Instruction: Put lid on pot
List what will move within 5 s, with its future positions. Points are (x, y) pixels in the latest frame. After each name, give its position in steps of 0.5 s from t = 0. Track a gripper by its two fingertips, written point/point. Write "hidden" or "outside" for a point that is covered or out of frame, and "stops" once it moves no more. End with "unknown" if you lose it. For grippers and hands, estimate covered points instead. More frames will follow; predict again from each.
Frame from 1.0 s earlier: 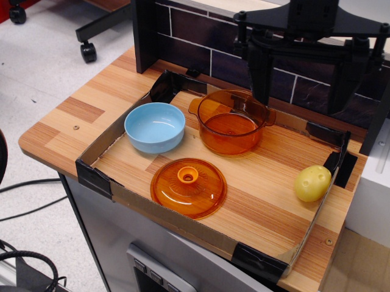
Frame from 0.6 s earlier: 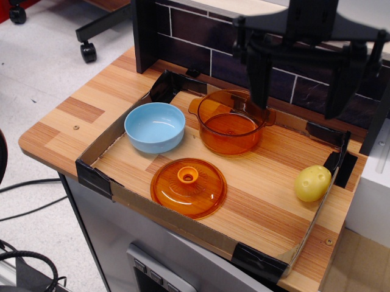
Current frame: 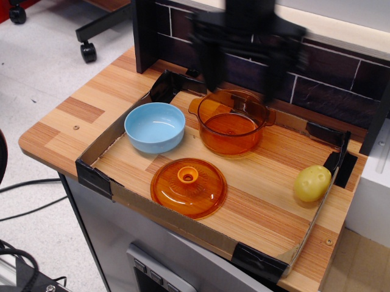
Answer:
orange transparent lid: (189, 187) (189, 187) (189, 187) (189, 187) (189, 187) (198, 188) (205, 181) (219, 151) (233, 122) (234, 107) (235, 103)
black robot gripper: (212, 89)/(270, 99) (170, 106)/(214, 116) (170, 158)/(208, 176) (170, 170)/(206, 188) (172, 179)/(200, 195) (181, 181)/(202, 190) (183, 172)/(207, 180) (200, 144)/(225, 149) (217, 116)/(243, 119) (219, 100)/(245, 103) (221, 95)/(246, 97)

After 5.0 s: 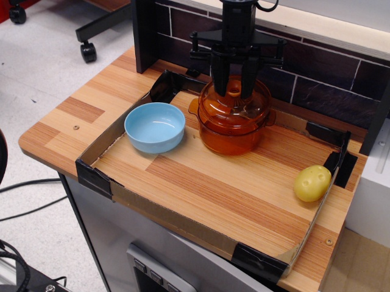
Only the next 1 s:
orange transparent lid: (235, 103) (232, 106) (227, 110)
black robot gripper: (221, 95)/(246, 97) (218, 99)/(242, 102) (213, 105)/(237, 108)

